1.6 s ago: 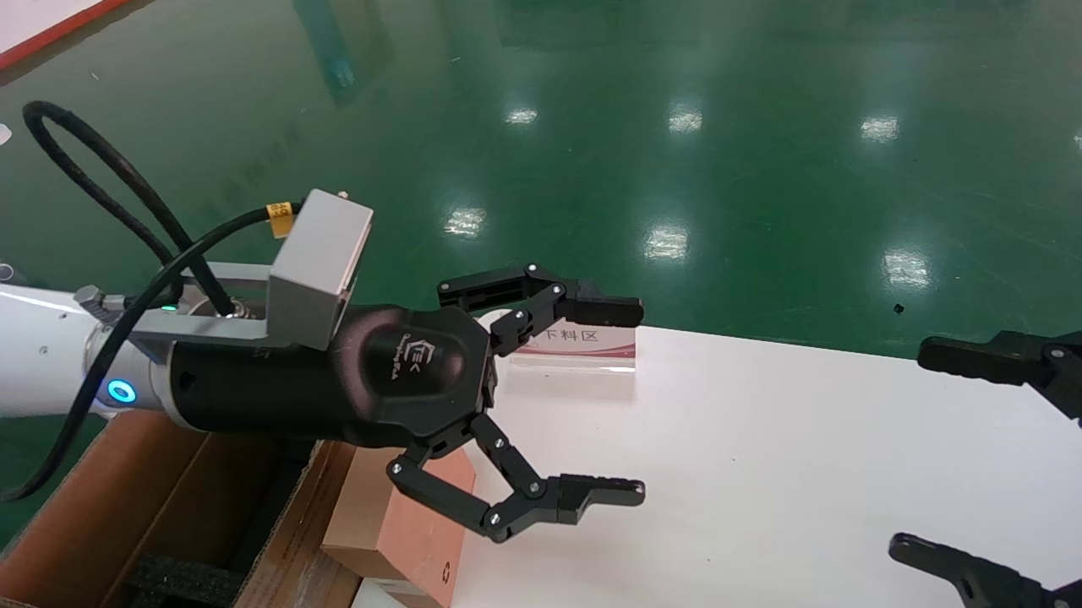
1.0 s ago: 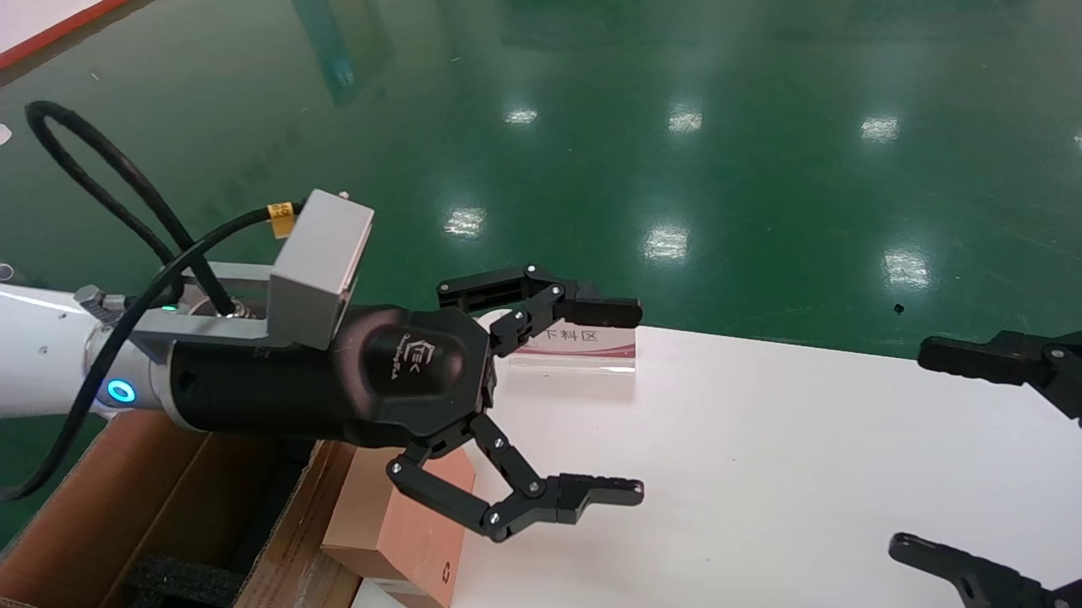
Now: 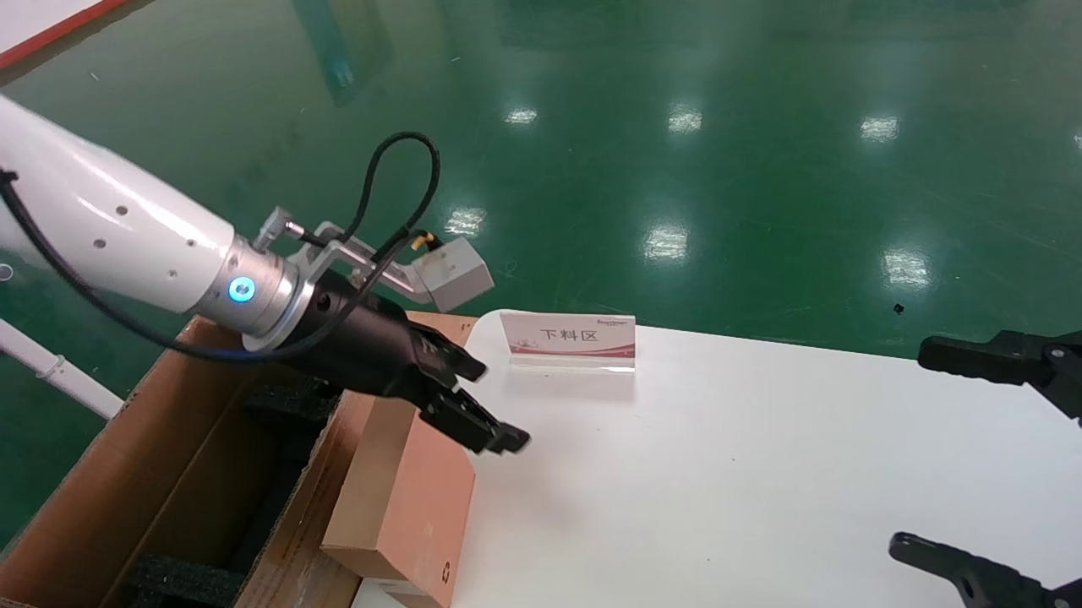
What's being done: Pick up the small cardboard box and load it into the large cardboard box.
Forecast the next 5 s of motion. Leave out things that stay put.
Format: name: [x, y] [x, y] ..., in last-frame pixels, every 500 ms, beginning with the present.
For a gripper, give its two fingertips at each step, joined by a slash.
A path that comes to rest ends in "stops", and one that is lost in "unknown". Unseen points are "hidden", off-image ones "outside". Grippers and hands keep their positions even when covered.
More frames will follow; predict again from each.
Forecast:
robot's left gripper: [529, 444]/[504, 380] [503, 378]/[465, 329] [545, 345]/[498, 302] [526, 342]/[479, 301] [370, 422]/[338, 372] [367, 478]/[341, 421] [366, 518]/[342, 455] [373, 537]/[346, 473] [389, 528]/[358, 469] [389, 496]/[356, 441] [395, 490]/[364, 436]

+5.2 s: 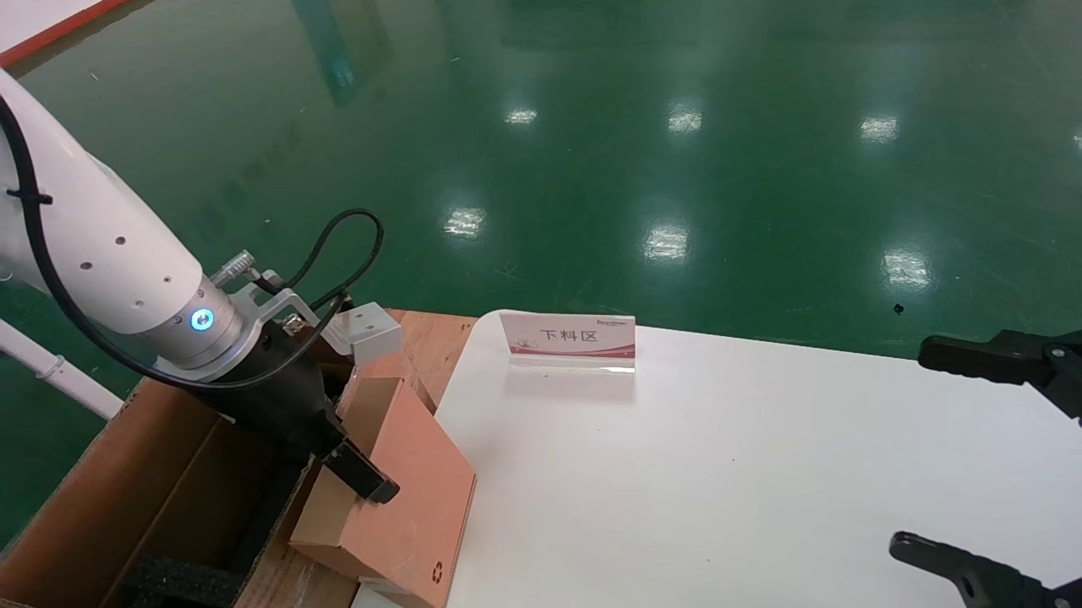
small cardboard box: [389, 497] [386, 495] [374, 498] [293, 429] [213, 359] [143, 329] [121, 435] [135, 462] [136, 472] [120, 463] [109, 452]
robot's left gripper: [394, 490]/[362, 437] [391, 488]/[364, 442] [390, 469]/[374, 443] [401, 346]/[387, 327] [297, 228]/[279, 207] [161, 309]/[141, 288] [129, 407]/[110, 388] [147, 439]/[130, 423] [149, 455]/[132, 440] [137, 448]/[120, 432] [128, 435]/[111, 420]
robot's right gripper: [902, 553]/[921, 349] [895, 541]/[914, 354] [875, 500]/[890, 376] [864, 453]/[870, 409] [864, 435]/[866, 425] [864, 436]/[866, 424] [864, 457]/[871, 406] [877, 507]/[893, 372] [897, 544]/[916, 353] [902, 553]/[921, 349] [902, 553]/[921, 349]

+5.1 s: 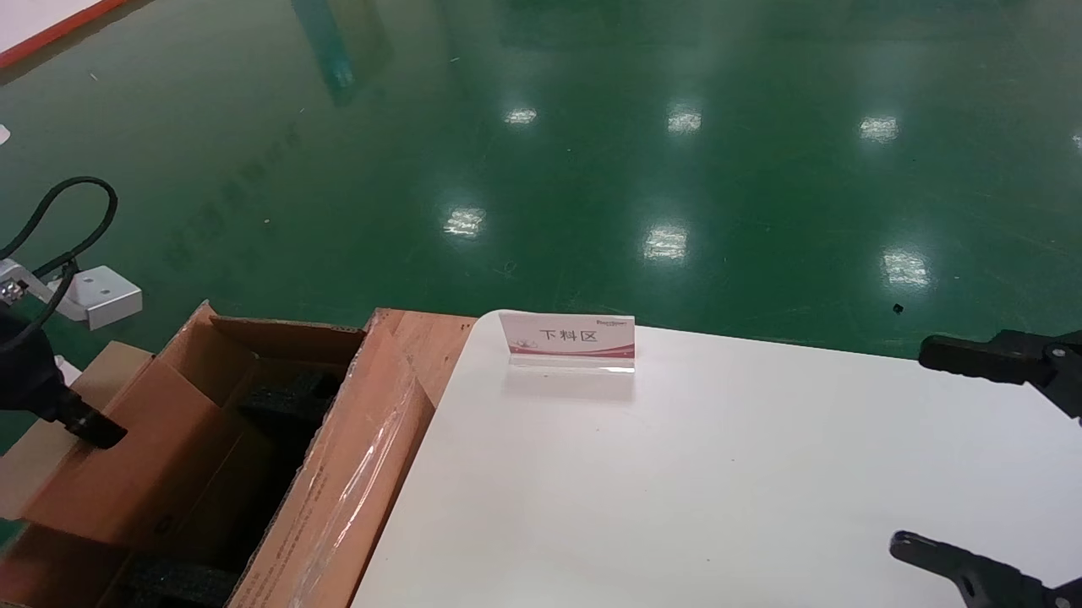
small cardboard box: [106, 449] [120, 449] [134, 456] [129, 464] [134, 472] [134, 474] [138, 477] [144, 478] [153, 479] [183, 481] [242, 525]
robot's left gripper: [127, 433]/[110, 418] [134, 427]/[117, 412] [141, 434]/[125, 419] [138, 445]/[126, 434] [139, 461]/[127, 450] [138, 462]/[125, 451] [140, 467]/[127, 456] [151, 468]/[138, 459] [155, 469]/[138, 457] [160, 474]/[128, 450] [184, 439]/[144, 399]

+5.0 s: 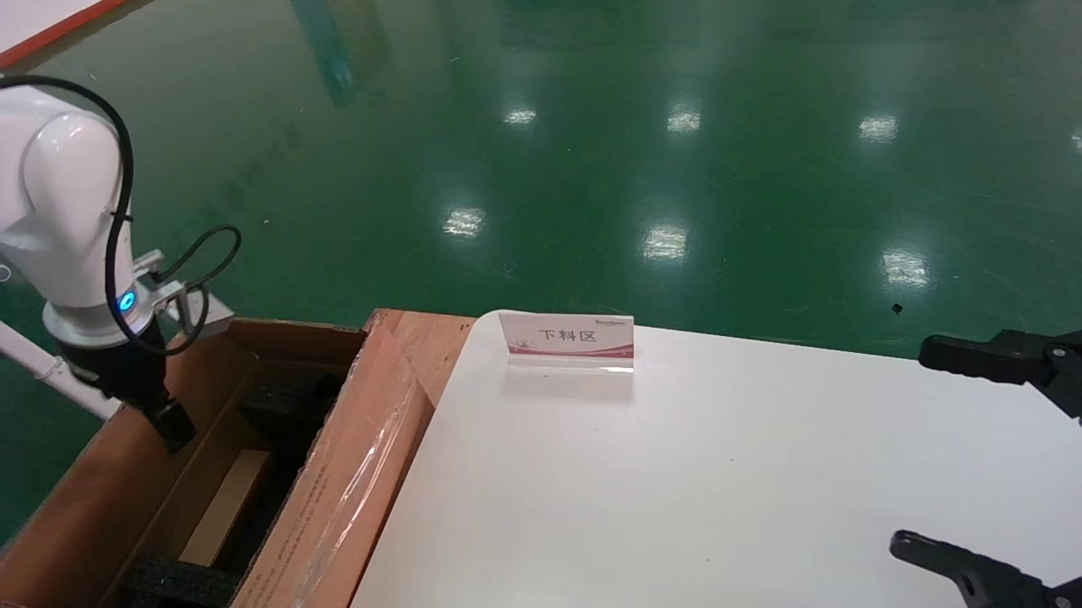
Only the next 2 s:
robot's left gripper: [184, 439]/[144, 399] [271, 362]/[239, 311] [340, 351]/[312, 296] [438, 389]/[419, 329] [549, 447]/[538, 371]

